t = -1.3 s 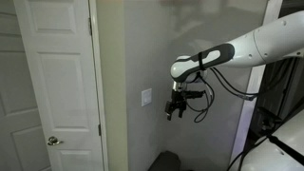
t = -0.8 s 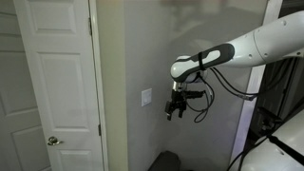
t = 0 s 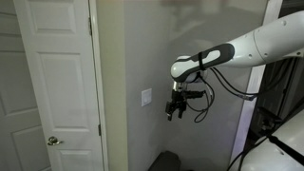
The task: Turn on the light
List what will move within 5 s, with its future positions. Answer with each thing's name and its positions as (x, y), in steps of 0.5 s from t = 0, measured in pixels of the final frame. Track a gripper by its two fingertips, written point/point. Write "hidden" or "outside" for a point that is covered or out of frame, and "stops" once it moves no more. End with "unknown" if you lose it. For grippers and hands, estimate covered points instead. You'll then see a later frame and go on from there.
gripper: (180, 118)/(170, 120) (172, 118)/(167, 118) (161, 109)/(160, 109) (154, 101)/(154, 101) (152, 97)/(152, 97) (153, 94)/(153, 94) (152, 94)/(152, 94) (151, 95)/(151, 95) (151, 95)/(151, 95) (151, 95)/(151, 95) (154, 96)/(154, 96)

